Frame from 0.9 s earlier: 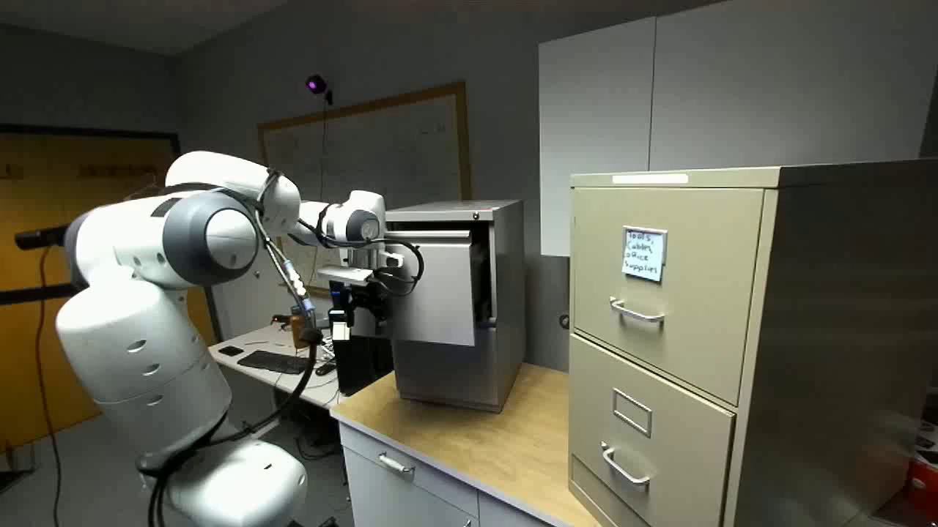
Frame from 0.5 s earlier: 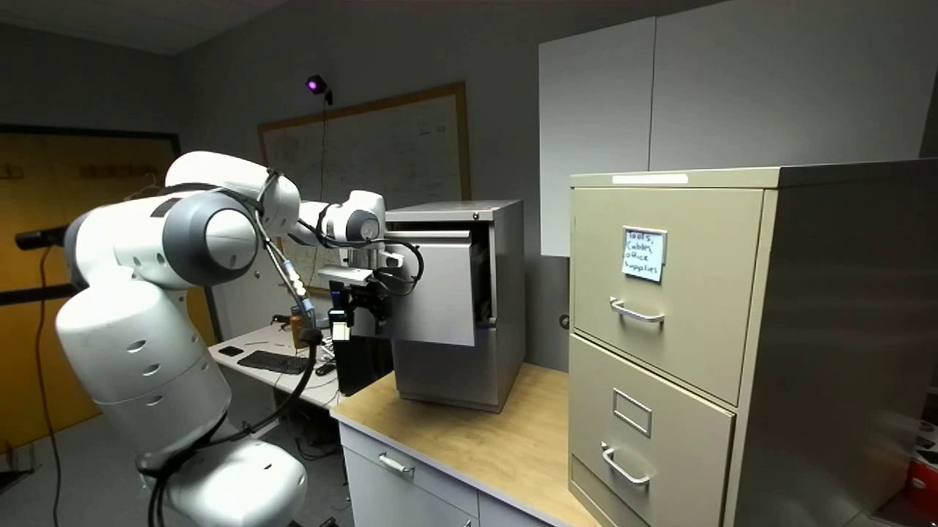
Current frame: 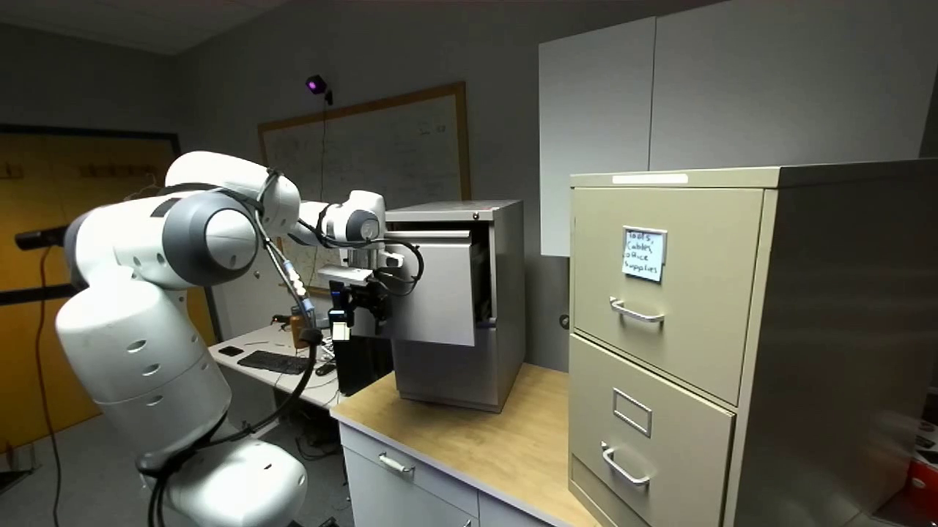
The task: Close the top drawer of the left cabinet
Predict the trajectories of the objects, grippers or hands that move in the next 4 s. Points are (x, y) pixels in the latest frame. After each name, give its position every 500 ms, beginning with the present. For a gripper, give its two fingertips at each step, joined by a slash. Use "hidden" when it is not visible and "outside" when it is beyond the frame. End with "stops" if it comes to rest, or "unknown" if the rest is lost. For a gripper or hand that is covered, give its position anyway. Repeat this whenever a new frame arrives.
gray metal cabinet drawer: (416, 288) (416, 288) (416, 288) (416, 288) (420, 286) (425, 281) (430, 278) (435, 274) (440, 272)
gripper: (378, 333)/(352, 326) (379, 332)/(353, 326) (382, 323)/(364, 318) (391, 294)/(388, 293) (396, 277)/(396, 277) (394, 258)/(394, 258) (389, 241)/(389, 241) (392, 233)/(392, 233) (399, 230)/(399, 230)

